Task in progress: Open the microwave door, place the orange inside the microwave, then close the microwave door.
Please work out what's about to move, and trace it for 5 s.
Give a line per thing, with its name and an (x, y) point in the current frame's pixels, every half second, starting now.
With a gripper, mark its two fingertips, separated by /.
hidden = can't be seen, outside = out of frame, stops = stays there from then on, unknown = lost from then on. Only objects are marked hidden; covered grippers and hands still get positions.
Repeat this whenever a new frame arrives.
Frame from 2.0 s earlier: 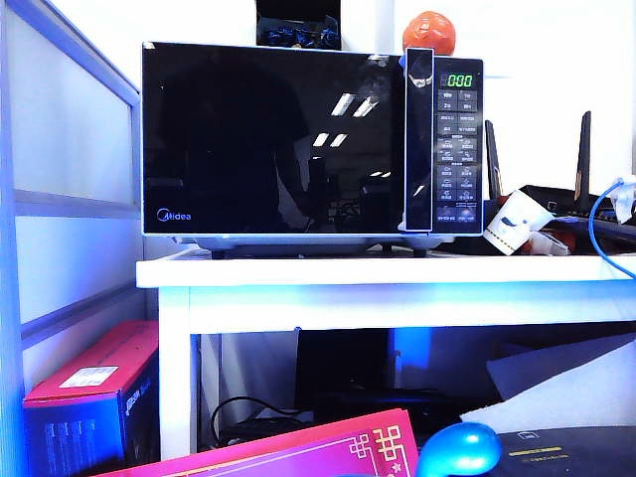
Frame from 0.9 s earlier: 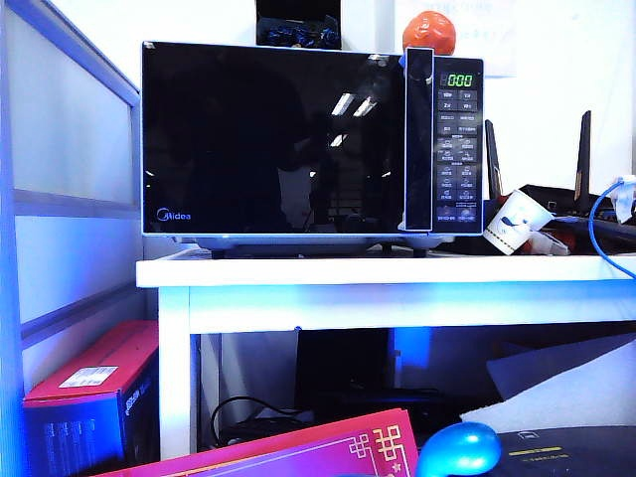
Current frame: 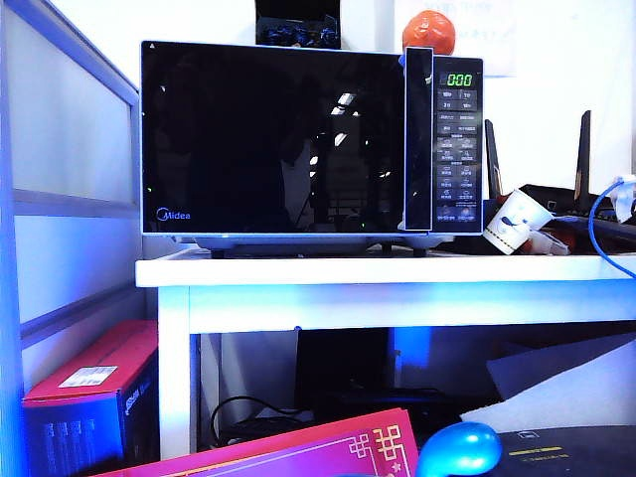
robot's right gripper: outside outside (402, 45)/(460, 50) (393, 83)/(444, 88) (405, 90)/(453, 93) (393, 122)/(439, 125) (401, 122)/(422, 124) (400, 122)/(421, 124) (398, 124)/(421, 125) (401, 121)/(424, 122) (394, 122)/(422, 123)

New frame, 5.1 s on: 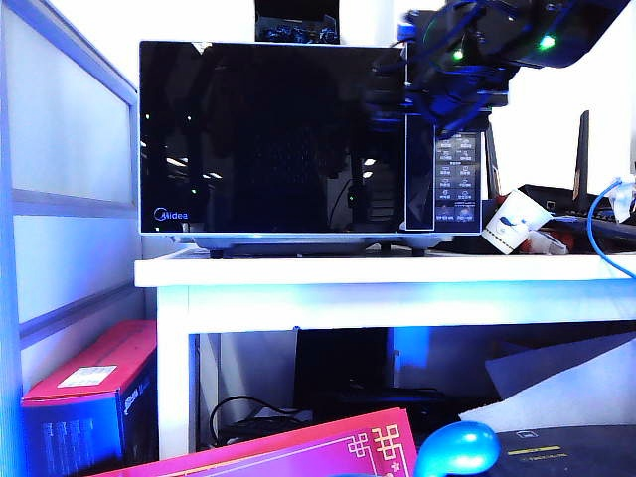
robot's left gripper: outside outside outside outside outside (307, 4)/(307, 4) (314, 36)/(314, 36) (318, 42)/(318, 42) (321, 47)/(321, 47) stops
robot's right gripper: (379, 123)/(431, 125) (380, 120)/(428, 121) (381, 102)/(427, 103) (377, 101)/(422, 102) (386, 100)/(420, 101) (389, 92)/(424, 93) (389, 87)/(424, 89) (390, 84)/(425, 86) outside outside (485, 8)/(490, 7)

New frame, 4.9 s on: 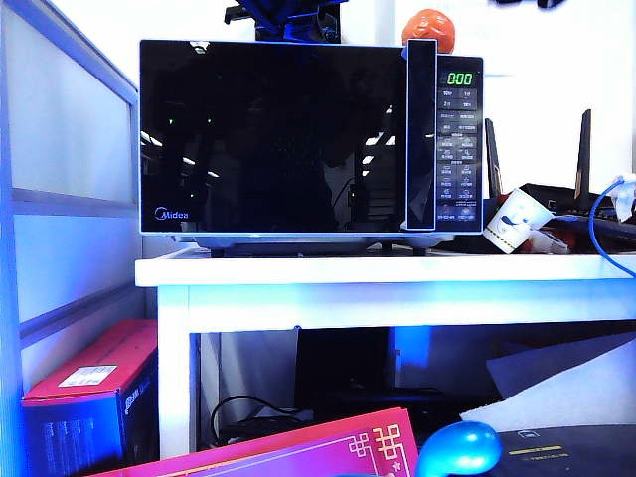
robot's left gripper: (323, 46)/(323, 46) (324, 46)/(324, 46) (325, 46)/(325, 46) (325, 46)/(325, 46) (325, 46)/(325, 46) (325, 30)/(325, 30) (328, 24)/(328, 24) (330, 41)/(330, 41) (331, 46)/(331, 46) stops
robot's right gripper: (487, 0)/outside (476, 69)/(480, 69) (449, 87)/(452, 87) (444, 93)/(447, 93) (426, 98)/(427, 98) (433, 84)/(434, 84) (425, 66)/(425, 66) (429, 56)/(430, 57) (451, 52)/(452, 52) (457, 67)/(458, 67) (441, 90)/(442, 90)

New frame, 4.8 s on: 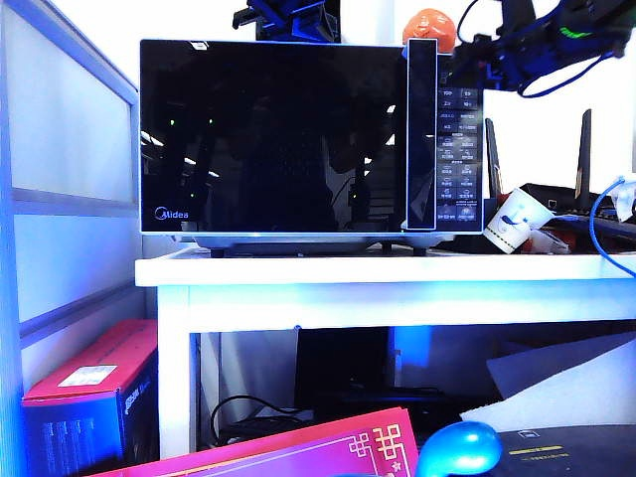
black microwave door: (288, 138) (288, 138) (287, 136) (286, 131) (284, 129) (282, 127) (281, 126) (281, 126) (275, 124) (268, 120) (260, 118)
robot's left gripper: (333, 45)/(333, 45) (333, 45)/(333, 45) (333, 41)/(333, 41) (332, 31)/(332, 31) (332, 37)/(332, 37) (332, 41)/(332, 41) (335, 40)/(335, 40) (343, 36)/(343, 36) (346, 32)/(346, 32) (339, 33)/(339, 33) (335, 9)/(335, 9)
robot's right gripper: (446, 82)/(447, 82) (430, 103)/(431, 103) (426, 93)/(426, 93) (414, 81)/(415, 81) (428, 50)/(428, 50) (425, 46)/(426, 47) (446, 53)/(447, 53) (446, 55)/(446, 55) (412, 50)/(412, 50) (387, 42)/(388, 42) (362, 28)/(362, 28)

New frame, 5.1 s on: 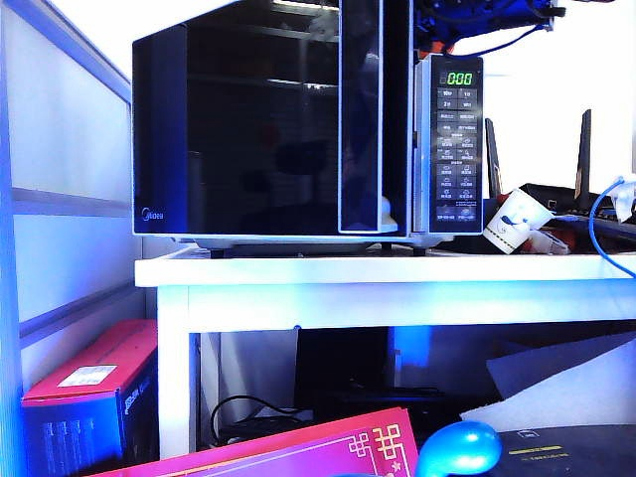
black microwave door: (258, 117) (251, 115) (249, 114) (248, 113) (229, 111) (207, 109) (181, 107) (96, 106) (89, 106) (79, 107) (68, 107)
robot's left gripper: (335, 10)/(335, 10) (334, 19)/(334, 19) (326, 34)/(326, 34) (316, 46)/(316, 46) (309, 49)/(309, 49) (297, 45)/(297, 45) (285, 50)/(285, 50) (250, 50)/(250, 50) (225, 61)/(225, 61) (196, 57)/(196, 57) (189, 56)/(189, 56)
robot's right gripper: (358, 27)/(359, 27) (340, 4)/(340, 4) (337, 9)/(338, 10) (354, 22)/(355, 23) (390, 21)/(390, 22) outside outside outside outside outside (413, 4)/(462, 14)

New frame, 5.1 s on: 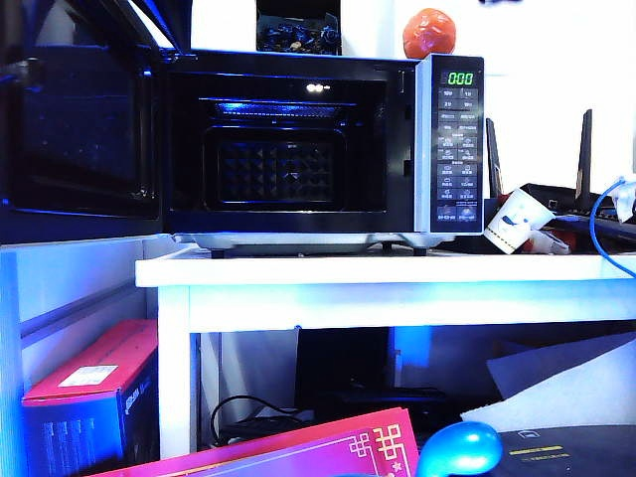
orange: (429, 35) (429, 35) (425, 36) (418, 29) (396, 1) (345, 13) (319, 72) (297, 128) (287, 166) (286, 169) (289, 163)
robot's right gripper: outside (403, 5)/(451, 13) (394, 21)/(441, 28) (397, 32)/(435, 37) outside outside/(359, 6) (300, 56)/(334, 73) (275, 110)/(308, 124) (268, 153)/(300, 161) (270, 175)/(305, 178) (266, 157)/(301, 160)

